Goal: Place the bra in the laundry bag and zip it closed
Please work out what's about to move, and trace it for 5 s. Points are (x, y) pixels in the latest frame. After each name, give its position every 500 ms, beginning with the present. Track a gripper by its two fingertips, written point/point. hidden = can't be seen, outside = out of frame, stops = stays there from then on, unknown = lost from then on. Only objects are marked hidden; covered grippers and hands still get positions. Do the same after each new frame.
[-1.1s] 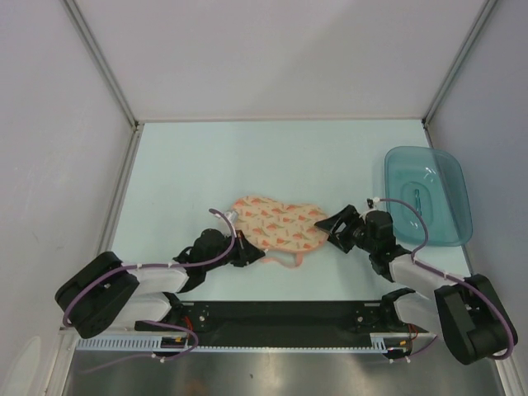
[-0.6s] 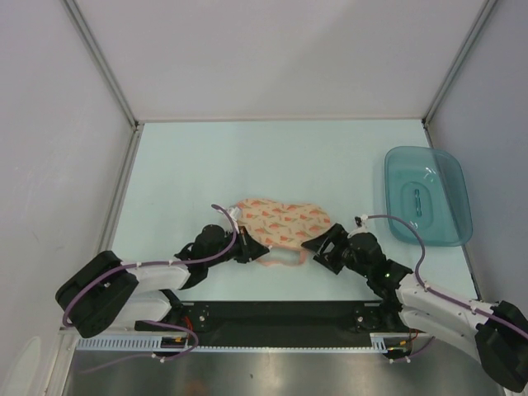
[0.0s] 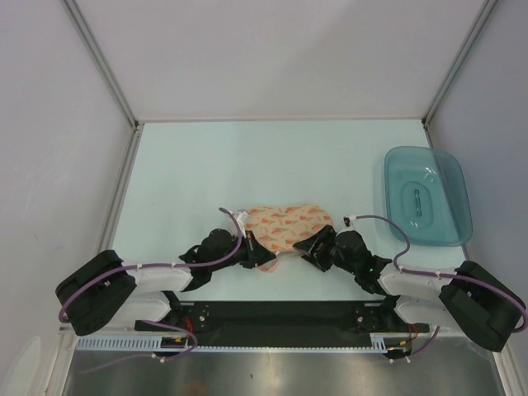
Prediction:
peach patterned laundry bag: (287, 229) (286, 220) (276, 217) (278, 217) (281, 217) (286, 217) (292, 222) (283, 223) (262, 217) (255, 215) (254, 215)
robot's left gripper: (275, 255)/(275, 255) (264, 256)/(264, 256) (260, 254)/(260, 254) (260, 256)/(260, 256) (260, 255)/(260, 255) (252, 249)/(252, 249) (240, 241)/(240, 241) (245, 235)/(245, 235) (259, 256)/(259, 256) stops
robot's right gripper: (295, 244)/(302, 254) (316, 229)/(316, 229) (298, 213)/(311, 224) (283, 244)/(298, 254) (267, 245)/(273, 250) (280, 243)/(280, 243) (294, 243)/(294, 243) (298, 253)/(298, 253) (278, 212)/(289, 216) (289, 234)/(309, 241) (271, 249)/(284, 255)

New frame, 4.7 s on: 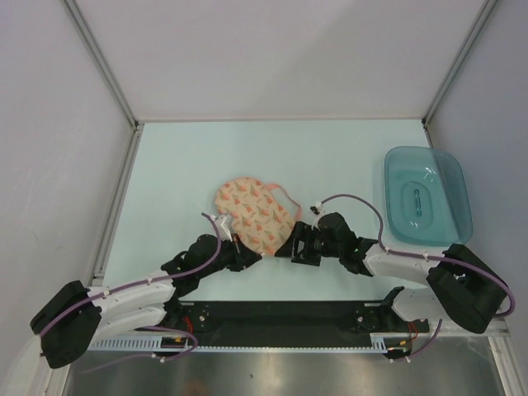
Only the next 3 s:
peach patterned laundry bag: (254, 215) (256, 214) (261, 211) (258, 200) (248, 171) (246, 163) (246, 163)
robot's left gripper: (261, 255)/(261, 255) (259, 254)/(259, 254) (235, 233)/(235, 233) (229, 226)/(237, 224) (227, 233)/(237, 232) (243, 238)/(253, 240) (239, 238)/(236, 253)
robot's right gripper: (276, 253)/(291, 258) (274, 250)/(276, 252) (288, 242)/(288, 242) (281, 229)/(281, 229) (244, 180)/(256, 187) (275, 223)/(297, 223) (308, 248)/(320, 247)

